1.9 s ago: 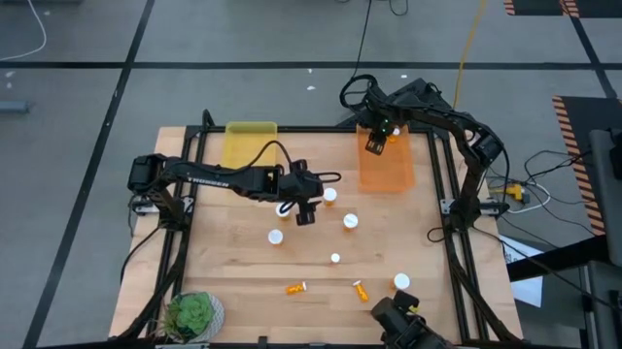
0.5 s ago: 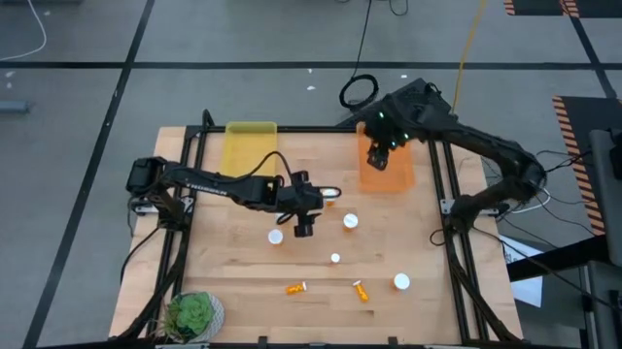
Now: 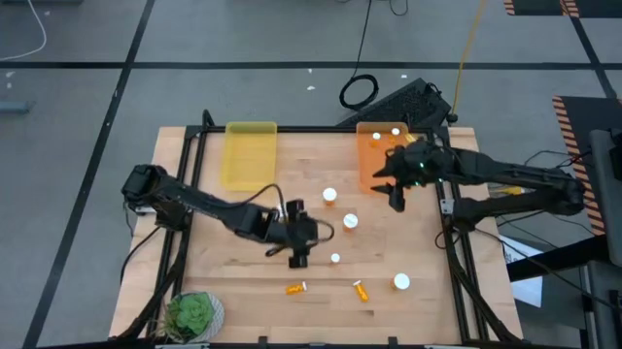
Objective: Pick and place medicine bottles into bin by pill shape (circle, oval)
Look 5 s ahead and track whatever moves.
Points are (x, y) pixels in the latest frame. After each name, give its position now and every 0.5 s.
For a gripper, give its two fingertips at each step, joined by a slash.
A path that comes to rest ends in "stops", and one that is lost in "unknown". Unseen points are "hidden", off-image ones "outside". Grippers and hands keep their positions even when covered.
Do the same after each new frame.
small orange pill bottle with white cap: (296, 288) (296, 288) (296, 288) (296, 288) (296, 288) (304, 269) (311, 249) (320, 234) (326, 228) (328, 227) (332, 219)
robot's left gripper: (316, 228)/(317, 245) (293, 263)/(295, 281) (286, 285)/(288, 295) (287, 281)/(291, 297) (292, 283)/(293, 290) (297, 274)/(298, 281) (306, 248)/(308, 256) (317, 228)/(319, 237) (323, 223)/(325, 231) stops
robot's right gripper: (371, 188)/(373, 177) (374, 204)/(374, 194) (369, 200)/(369, 190) (369, 200)/(369, 190) (369, 200)/(369, 190) (369, 200)/(368, 190) (363, 200)/(362, 189) (349, 211)/(349, 196) (341, 232)/(337, 214) (334, 233)/(331, 217) (333, 230)/(331, 220)

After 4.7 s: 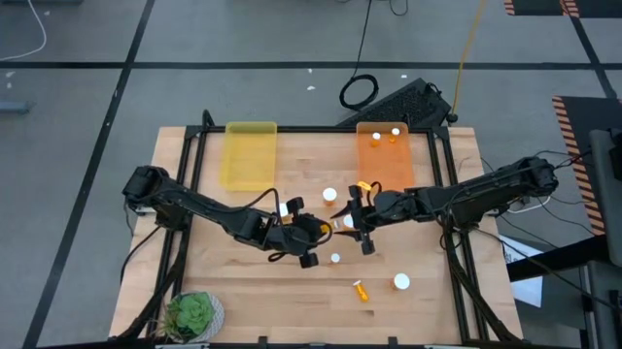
small orange pill bottle with white cap: (328, 227) (336, 212) (343, 196) (352, 180) (369, 151) (378, 143) (381, 144) hidden hidden hidden hidden
robot's left gripper: (324, 224)/(327, 232) (325, 222)/(327, 232) (319, 218)/(324, 238) (315, 209)/(321, 226) stops
robot's right gripper: (334, 231)/(331, 218) (333, 229)/(332, 220) (339, 227)/(337, 218) (355, 181)/(356, 173) (372, 147)/(373, 140) (381, 146)/(383, 139) (385, 144)/(387, 138) (388, 149)/(390, 143) (393, 149)/(395, 143) stops

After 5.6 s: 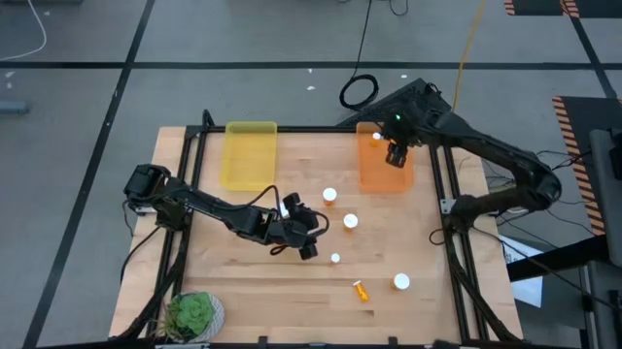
small orange pill bottle with white cap: (361, 291) (361, 291) (361, 291) (361, 291) (361, 291) (361, 291) (361, 291) (360, 289) (355, 282) (350, 274) (336, 258)
robot's left gripper: (319, 214)/(324, 229) (322, 219)/(326, 235) (321, 226)/(325, 242) (320, 232)/(324, 248) (318, 244)/(321, 261) (319, 242)/(321, 259) (318, 249)/(318, 266) (317, 250)/(318, 268) (317, 250)/(317, 267) (319, 245)/(321, 263) (329, 236)/(332, 254)
robot's right gripper: (389, 144)/(393, 132) (382, 167)/(386, 154) (378, 213)/(380, 199) (372, 253)/(375, 239) (357, 289)/(359, 276) (357, 291)/(362, 279) (358, 295)/(365, 285) (359, 293)/(365, 284) (357, 289)/(360, 284) (346, 280)/(346, 273) (331, 247)/(331, 238)

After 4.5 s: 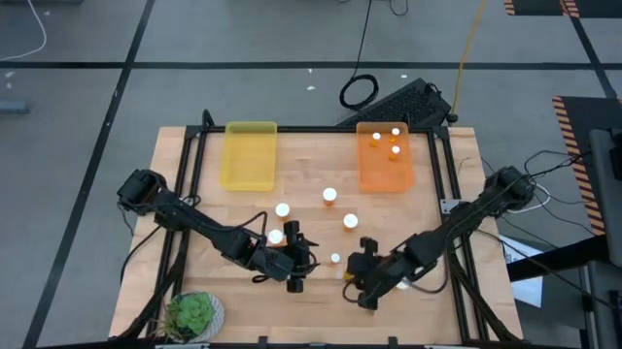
small orange pill bottle with white cap: (350, 274) (336, 258) (323, 241) (334, 233) (339, 228) (336, 228) (336, 228) (336, 228) (333, 227) (327, 220) (322, 215)
robot's left gripper: (319, 245)/(321, 263) (329, 236)/(332, 254) (334, 228)/(337, 245) (333, 223)/(336, 241) (340, 223)/(342, 241) (340, 226)/(342, 239) (340, 227)/(341, 237) (340, 228)/(341, 237) (336, 226)/(337, 235) (328, 218)/(330, 226) (322, 212)/(324, 220)
robot's right gripper: (346, 280)/(346, 273) (331, 247)/(331, 238) (322, 246)/(321, 237) (332, 237)/(331, 228) (334, 232)/(333, 224) (333, 231)/(332, 223) (333, 231)/(332, 223) (333, 231)/(332, 223) (340, 237)/(338, 216) (344, 221)/(346, 201) (330, 222)/(331, 203)

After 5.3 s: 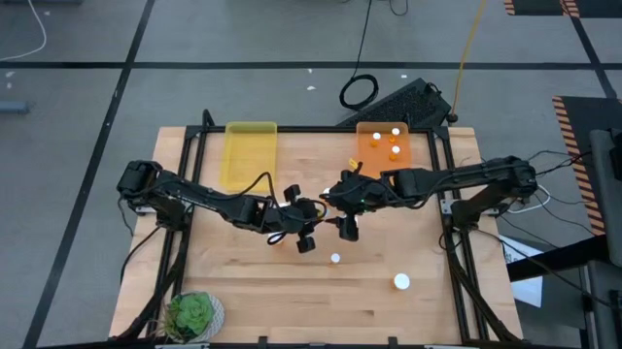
small orange pill bottle with white cap: (321, 214) (320, 213) (324, 213) (329, 212) (336, 206) (356, 176) (375, 147) hidden hidden hidden hidden
robot's right gripper: (325, 220)/(327, 201) (323, 219)/(323, 205) (321, 215)/(321, 207) (322, 216)/(322, 207) (339, 210)/(339, 202) (359, 168)/(361, 161) (373, 148)/(376, 142) (370, 159)/(373, 153) stops

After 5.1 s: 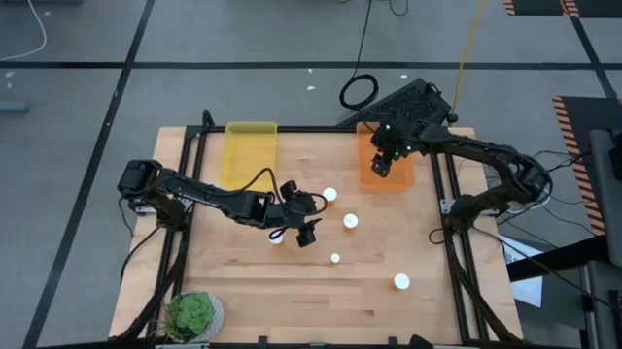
small orange pill bottle with white cap: (335, 260) (335, 260) (335, 260) hidden hidden hidden hidden hidden hidden (364, 238) (375, 219)
robot's left gripper: (316, 202)/(321, 218) (316, 217)/(320, 233) (313, 231)/(316, 249) (310, 228)/(315, 245) (308, 226)/(312, 243) (307, 226)/(311, 243) (307, 225)/(311, 243) (306, 224)/(311, 241) (302, 228)/(307, 244) (303, 243)/(307, 261) (303, 250)/(307, 268)
robot's right gripper: (371, 160)/(377, 151) (370, 177)/(374, 165) (360, 226)/(362, 212) (338, 252)/(338, 239) (329, 260)/(330, 245) (332, 263)/(333, 248) (332, 265)/(332, 250) (333, 262)/(333, 253) (339, 260)/(339, 252) (355, 246)/(355, 238) (376, 212)/(377, 204)

